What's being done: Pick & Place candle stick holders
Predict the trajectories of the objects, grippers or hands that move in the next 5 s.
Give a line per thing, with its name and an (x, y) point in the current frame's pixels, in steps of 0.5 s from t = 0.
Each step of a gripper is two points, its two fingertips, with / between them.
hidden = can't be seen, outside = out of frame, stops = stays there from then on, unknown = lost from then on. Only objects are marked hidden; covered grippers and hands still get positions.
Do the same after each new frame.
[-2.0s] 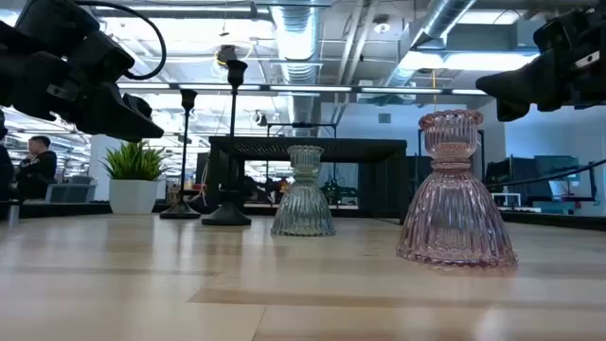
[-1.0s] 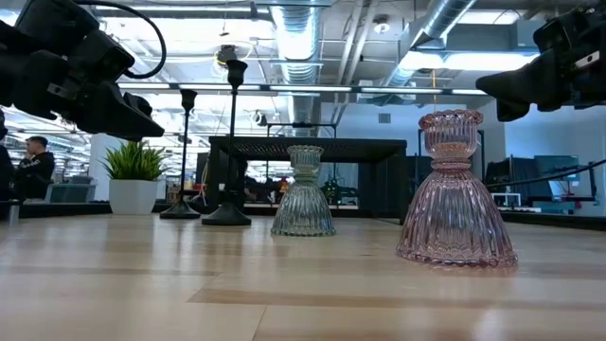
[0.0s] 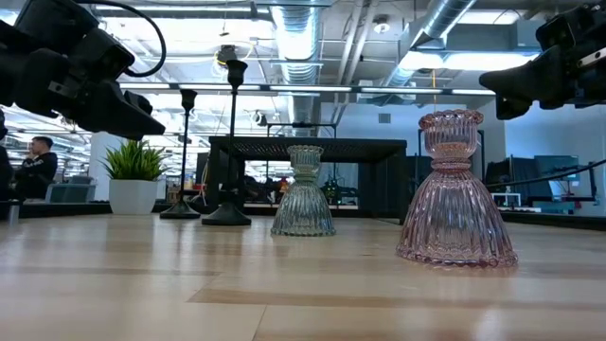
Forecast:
robot's left gripper: (162, 135)/(162, 135) (163, 133)/(163, 133) (166, 128)/(165, 128) (169, 123)/(169, 123) (170, 121)/(170, 121) (171, 120)/(170, 120) (166, 97)/(166, 97) (169, 110)/(169, 110) (161, 112)/(165, 112) (166, 131)/(178, 134) (183, 140)/(194, 140)
robot's right gripper: (480, 81)/(480, 81) (480, 79)/(480, 79) (480, 79)/(480, 79) (480, 80)/(480, 80) (480, 76)/(480, 76) (480, 77)/(480, 77) (478, 79)/(478, 79) (474, 89)/(474, 89) (474, 98)/(474, 98) stops

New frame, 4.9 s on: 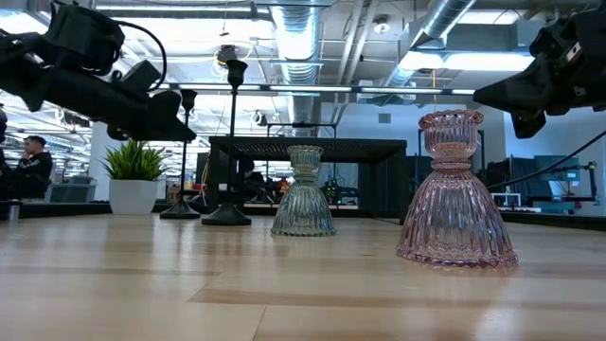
black metal candlestick holder: (183, 156) (183, 156) (185, 156) (189, 149) (196, 131) (213, 100) (242, 74) (255, 87) (260, 94) stops
robot's left gripper: (183, 138)/(193, 139) (186, 140)/(196, 140) (190, 139)/(194, 139) (191, 139)/(192, 139) (201, 117)/(202, 117) (214, 57)/(214, 57) (244, 62)/(244, 62) (259, 85)/(259, 84) (260, 89)/(263, 89) (256, 89)/(264, 87) (240, 78)/(254, 74)

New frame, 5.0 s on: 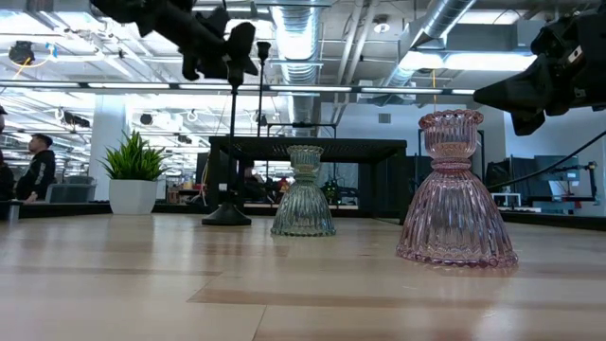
robot's left gripper: (240, 78)/(254, 74) (224, 43)/(229, 37) (199, 25)/(197, 22) (168, 81)/(168, 81) (183, 107)/(183, 107) (199, 107)/(196, 104) (226, 121)/(219, 114) (227, 126)/(224, 121) (244, 127)/(243, 121) (244, 132)/(244, 128) (245, 129)/(245, 129)

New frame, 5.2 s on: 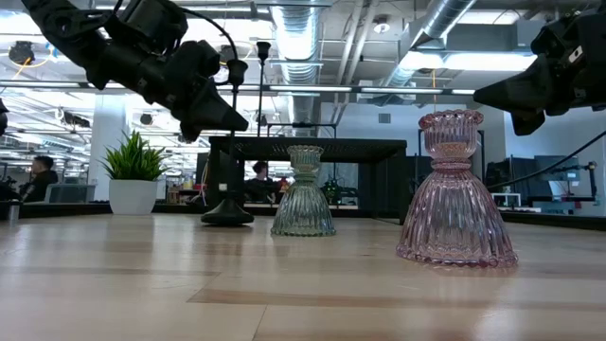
black metal candlestick holder: (231, 146) (232, 102) (242, 77) (250, 77) (256, 78) (255, 78) (253, 77) (256, 80) stops
robot's left gripper: (244, 129)/(244, 128) (246, 79)/(246, 78) (258, 20)/(258, 19) (256, 63)/(256, 63) (261, 77)/(262, 76) (259, 77)/(260, 77) (256, 75)/(258, 74) (257, 75)/(259, 74) (255, 76)/(263, 71) (248, 51)/(258, 40) (240, 20)/(242, 7)

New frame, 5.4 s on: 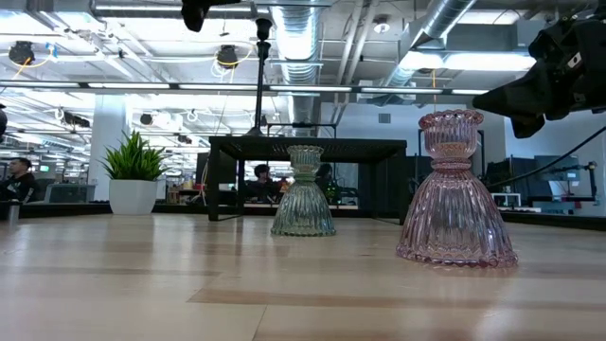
clear ribbed glass candlestick holder: (304, 192) (304, 192) (304, 192) (304, 192) (304, 192) (304, 192) (338, 193) (372, 194) (393, 194) stops
robot's left gripper: (237, 0)/(237, 0) (215, 10)/(215, 10) (196, 79)/(196, 79) (181, 123)/(181, 123) (195, 148)/(195, 148) (239, 184)/(239, 184) (297, 189)/(297, 189) (352, 197)/(352, 197) (343, 183)/(343, 183) (266, 124)/(266, 124) (250, 120)/(250, 120)
robot's right gripper: (473, 103)/(473, 103) (476, 93)/(476, 93) (480, 90)/(480, 90) (483, 98)/(483, 98) (479, 91)/(479, 91) (475, 93)/(475, 93) (476, 93)/(476, 93) (476, 93)/(476, 93) (480, 103)/(480, 103) (474, 120)/(474, 120) (451, 138)/(451, 138)

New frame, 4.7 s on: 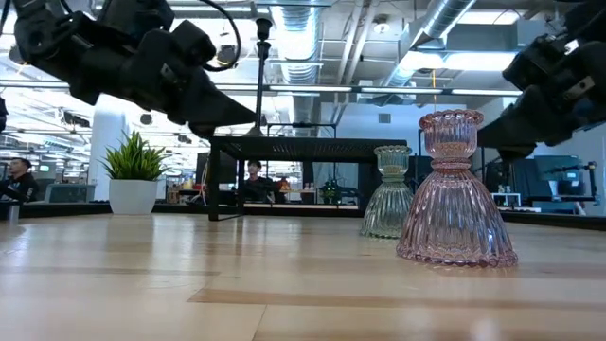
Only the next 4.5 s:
clear ribbed glass candlestick holder: (393, 194) (393, 194) (390, 194) (387, 194) (386, 192) (383, 185) (359, 146) (331, 93) (310, 65) (301, 101)
robot's right gripper: (468, 139)/(468, 139) (447, 144)/(444, 147) (410, 160)/(404, 171) (373, 164)/(372, 178) (367, 174)/(367, 182) (363, 171)/(363, 178) (334, 128)/(335, 138) (311, 49)/(314, 58) (299, 48)/(304, 55) (285, 84)/(291, 90)

